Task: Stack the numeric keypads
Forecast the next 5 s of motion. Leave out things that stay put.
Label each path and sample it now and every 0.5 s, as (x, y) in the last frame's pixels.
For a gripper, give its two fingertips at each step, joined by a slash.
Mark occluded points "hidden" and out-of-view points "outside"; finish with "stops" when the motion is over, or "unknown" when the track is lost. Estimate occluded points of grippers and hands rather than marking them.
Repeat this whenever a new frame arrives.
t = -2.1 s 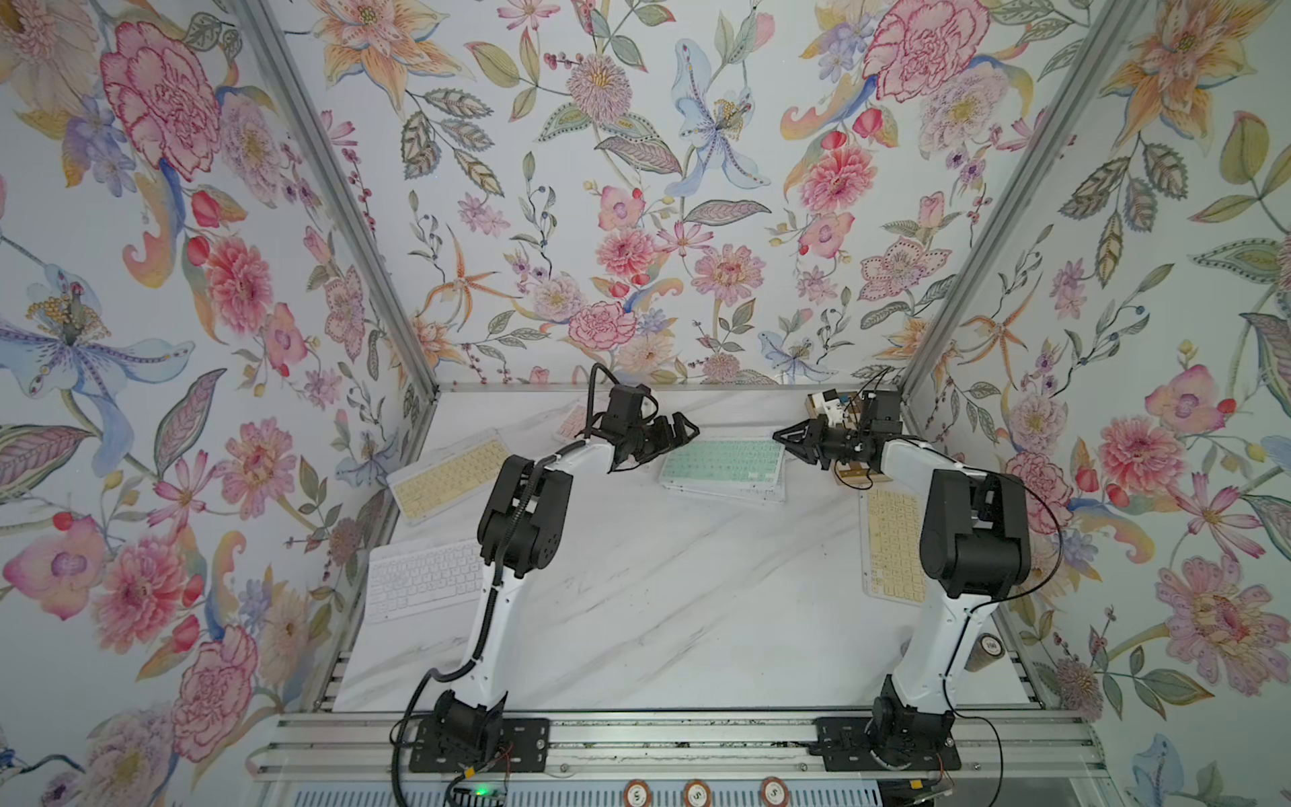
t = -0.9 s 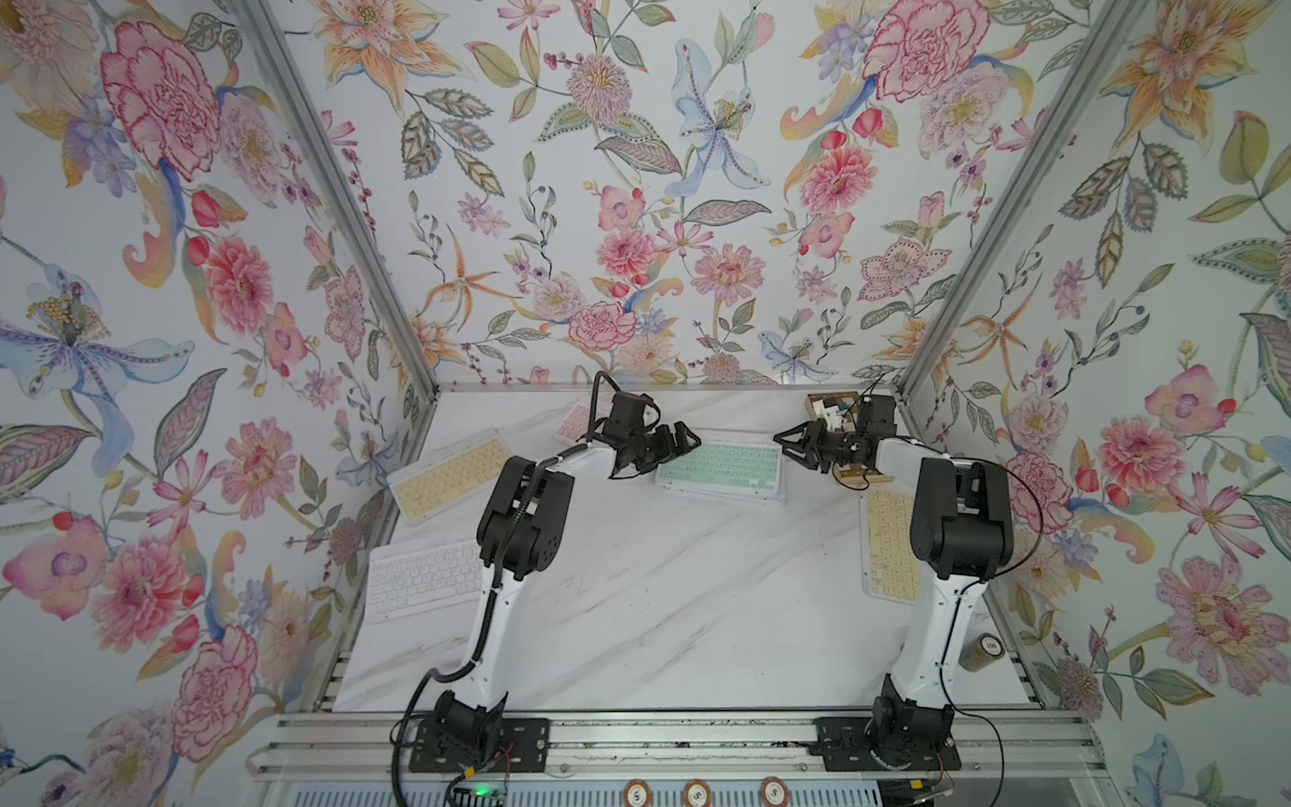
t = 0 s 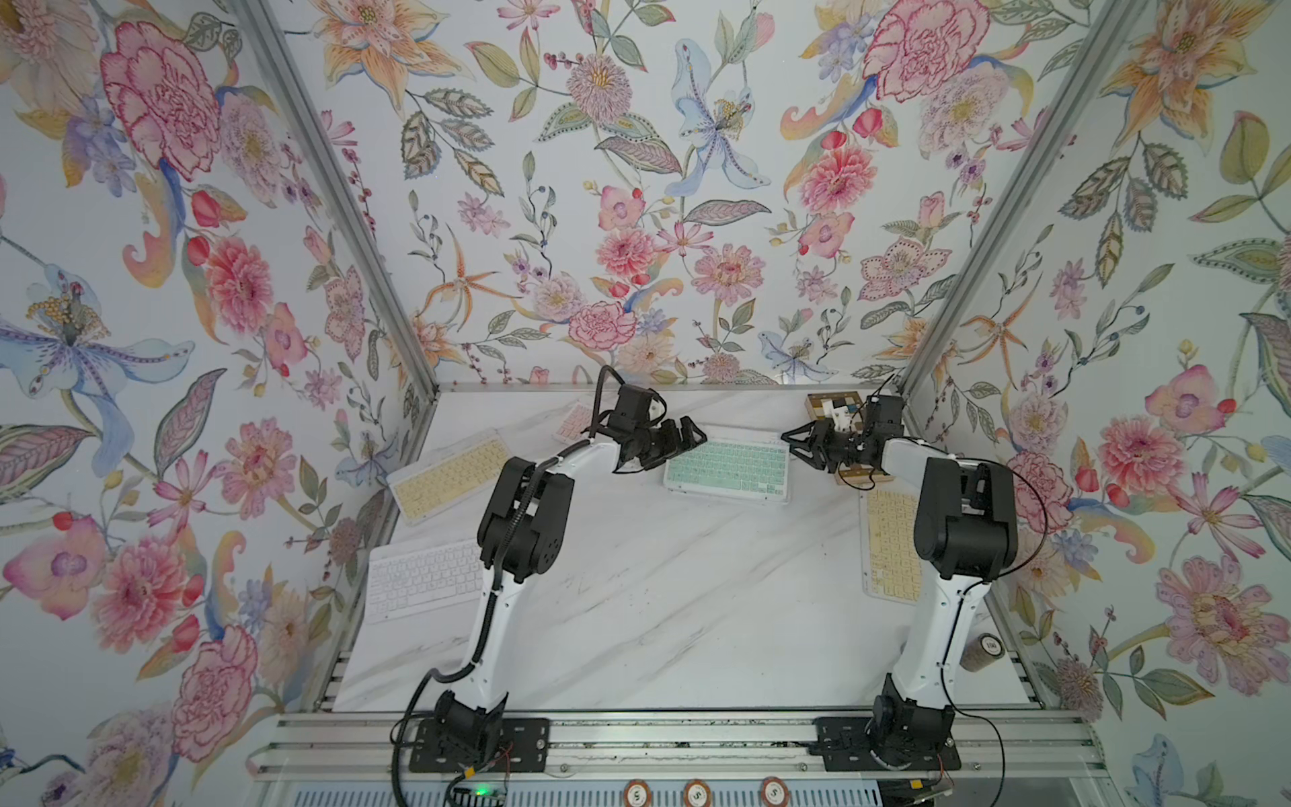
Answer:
robot's left gripper: (674, 454)/(706, 438) (671, 457)/(704, 441) (660, 461)/(694, 445) (663, 460)/(696, 444) (654, 464)/(688, 449) (650, 500)/(680, 479) (671, 486)/(700, 464) (667, 497)/(698, 476) (658, 465)/(693, 449) (653, 471)/(689, 456) (653, 483)/(687, 468)
robot's right gripper: (782, 436)/(787, 447) (783, 437)/(794, 459) (773, 454)/(798, 479) (745, 465)/(782, 483) (743, 467)/(780, 485) (739, 510)/(782, 522) (745, 514)/(790, 522) (745, 510)/(789, 520) (768, 454)/(810, 470) (754, 430)/(794, 439) (731, 424)/(770, 429)

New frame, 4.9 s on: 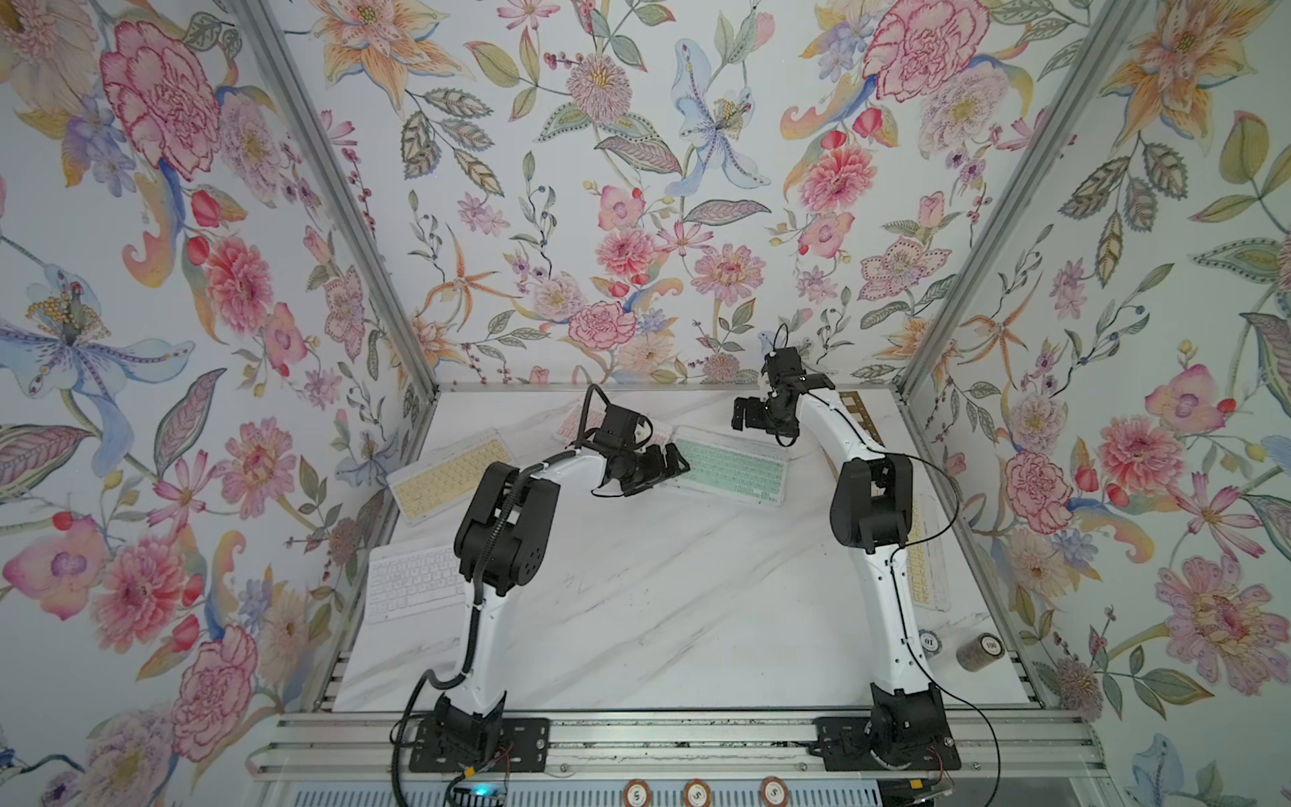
robot's left gripper: (652, 482)/(687, 466) (653, 488)/(686, 471) (655, 491)/(688, 474) (654, 492)/(687, 475) (655, 495)/(688, 478) (653, 492)/(687, 476) (657, 490)/(691, 474) (669, 494)/(702, 478) (668, 497)/(701, 481) (677, 496)/(711, 481) (712, 502)/(748, 491)
robot's right gripper: (733, 423)/(773, 429) (717, 427)/(756, 429) (711, 428)/(750, 429) (708, 429)/(746, 429) (703, 428)/(741, 429) (729, 408)/(768, 417) (758, 515)/(805, 522) (755, 520)/(801, 527) (761, 512)/(807, 520) (803, 486)/(849, 506) (887, 514)/(920, 555)

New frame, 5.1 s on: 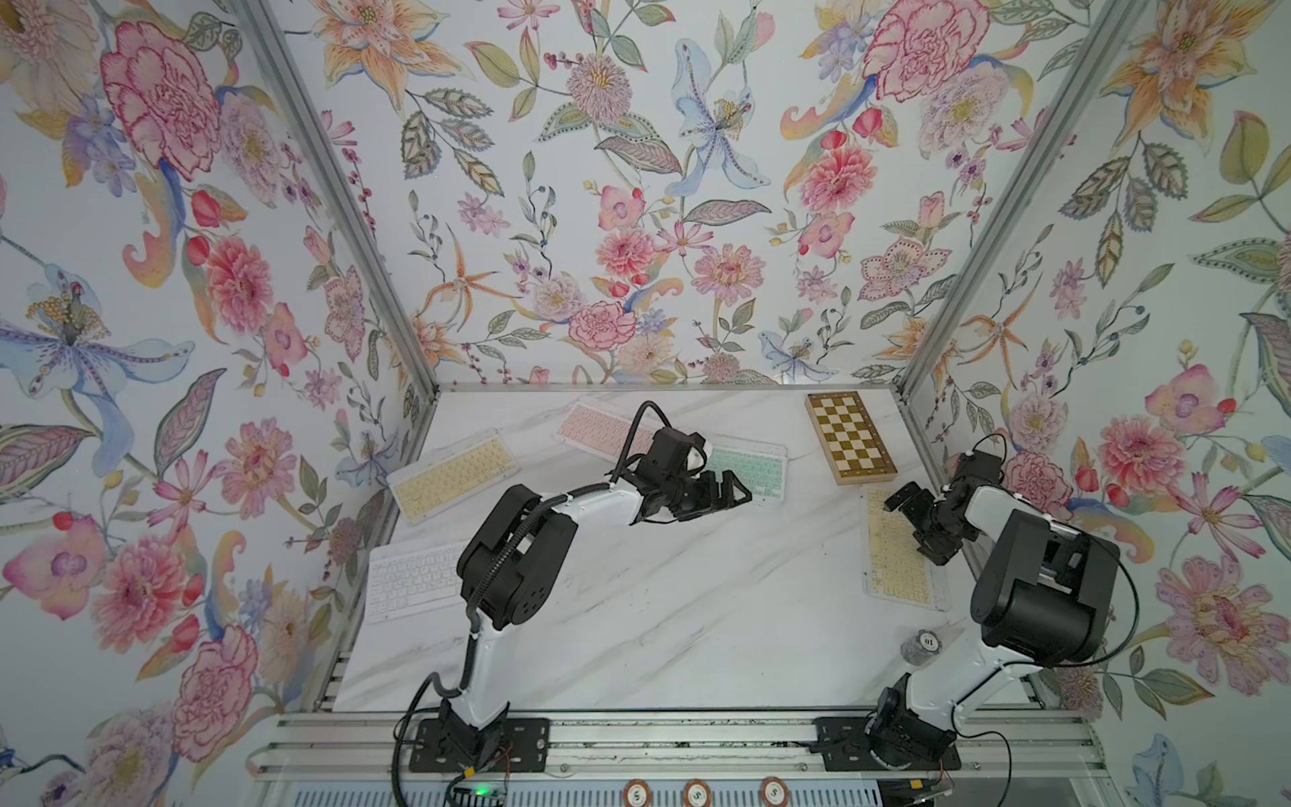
yellow keyboard: (900, 547) (880, 545) (861, 545) (853, 545) (845, 546) (835, 548) stops
robot's left gripper: (713, 506)/(749, 495) (715, 505)/(750, 495) (712, 513)/(747, 502) (711, 515)/(746, 504) (706, 512)/(741, 501) (705, 511)/(740, 500) (730, 507)/(760, 490) (757, 534)/(786, 512) (767, 518)/(795, 496) (770, 513)/(797, 491) (764, 504)/(791, 482)
robot's right gripper: (885, 509)/(918, 549) (854, 505)/(892, 538) (813, 518)/(858, 541) (858, 491)/(901, 521) (833, 491)/(875, 516) (817, 497)/(862, 515) (821, 501)/(866, 520) (834, 487)/(876, 514) (834, 488)/(873, 517) (831, 487)/(870, 516) (821, 492)/(860, 519)

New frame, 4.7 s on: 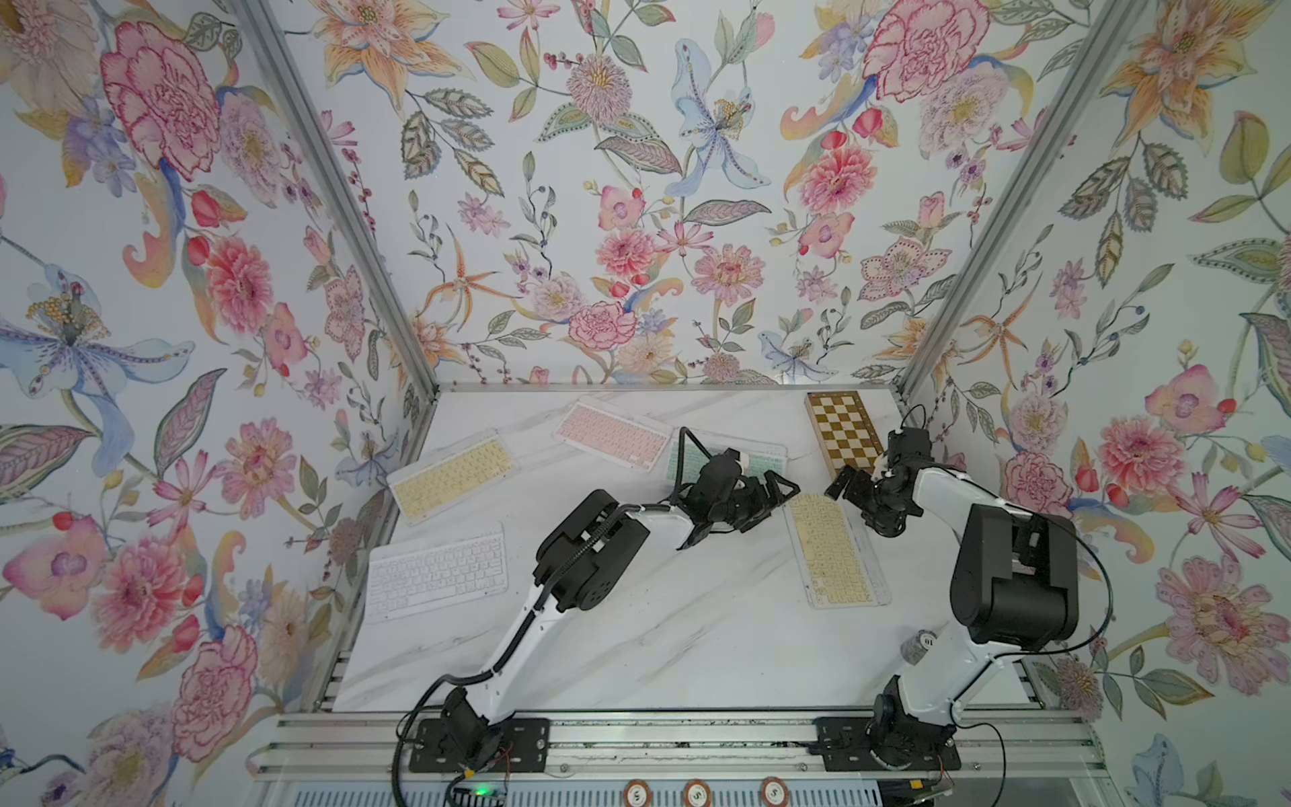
yellow keyboard: (831, 549) (831, 549) (824, 553) (817, 557) (810, 565) (803, 574) (779, 579) (710, 559) (688, 543) stops
robot's left gripper: (768, 509)/(795, 487) (763, 502)/(790, 480) (758, 493)/(786, 472) (733, 509)/(760, 488) (706, 519)/(737, 501) (722, 529)/(760, 524) (720, 533)/(758, 532) (652, 524)/(688, 515) (629, 511)/(666, 500) stops
robot's right gripper: (827, 493)/(866, 521) (820, 490)/(859, 515) (819, 489)/(859, 513) (790, 493)/(832, 511) (773, 500)/(816, 516) (838, 547)/(883, 578) (803, 559)/(850, 585) (730, 520)/(774, 541) (714, 502)/(752, 525) (734, 494)/(758, 521) (741, 491)/(763, 518)

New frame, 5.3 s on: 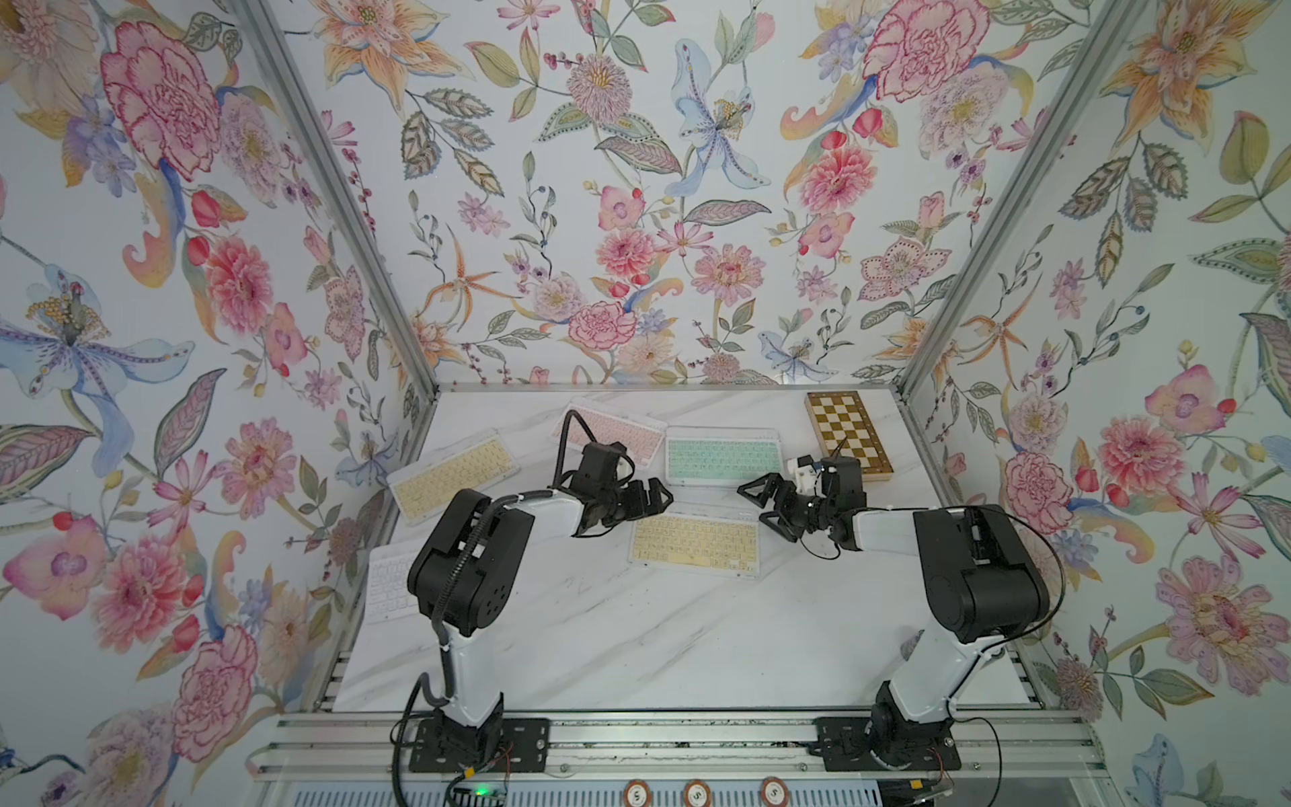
robot's right gripper: (739, 491)/(759, 517) (735, 489)/(756, 513) (733, 462)/(754, 483) (732, 432)/(742, 459) (743, 448)/(749, 480) (767, 496)/(788, 527) (759, 494)/(777, 521) stops

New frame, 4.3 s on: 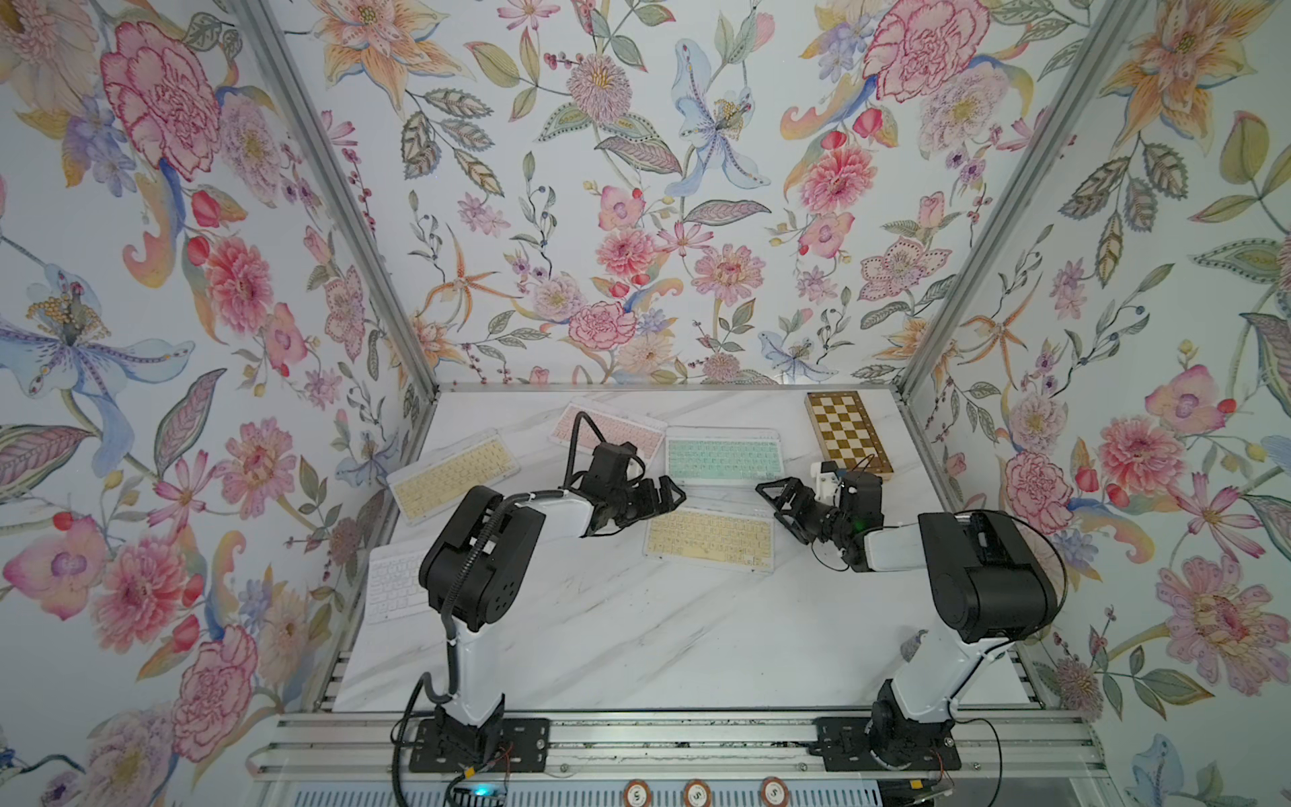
yellow keyboard: (710, 535) (710, 531) (710, 527) (709, 520) (705, 510) (693, 510) (687, 515) (682, 516) (678, 516) (696, 498) (725, 458)
robot's left gripper: (650, 511)/(685, 498) (650, 511)/(685, 498) (650, 509)/(684, 497) (648, 515)/(676, 494) (643, 520)/(663, 490) (656, 517)/(673, 487) (656, 520)/(672, 490) (653, 521)/(669, 491) (646, 519)/(663, 489) (644, 493)/(667, 467) (660, 418)/(692, 401)
robot's right gripper: (758, 488)/(776, 513) (758, 487)/(775, 512) (758, 484)/(773, 507) (750, 449)/(764, 470) (747, 428)/(753, 455) (728, 436)/(727, 466) (715, 433)/(723, 471) (705, 462)/(716, 482) (712, 471)/(716, 476) (726, 471)/(728, 473) (781, 413)/(782, 415)

